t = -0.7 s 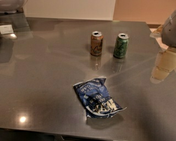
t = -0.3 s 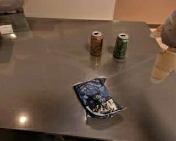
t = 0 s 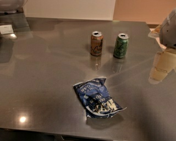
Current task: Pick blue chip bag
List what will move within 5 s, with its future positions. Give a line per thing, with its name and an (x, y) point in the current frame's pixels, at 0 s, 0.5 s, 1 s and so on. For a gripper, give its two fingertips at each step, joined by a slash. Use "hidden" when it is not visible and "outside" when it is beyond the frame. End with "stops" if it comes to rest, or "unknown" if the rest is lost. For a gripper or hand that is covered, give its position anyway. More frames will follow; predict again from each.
blue chip bag: (97, 99) (97, 99) (97, 99) (97, 99) (97, 99) (97, 99) (97, 96) (98, 91) (101, 85) (105, 75) (106, 66)
robot gripper: (153, 82)/(149, 36) (137, 89)/(133, 43) (123, 103)/(119, 54) (109, 120)/(106, 66) (102, 129)/(97, 75) (98, 130)/(92, 81) (96, 117)/(92, 84) (97, 103)/(94, 84) (99, 88)/(98, 78) (105, 77)/(103, 66) (107, 67)/(104, 55)

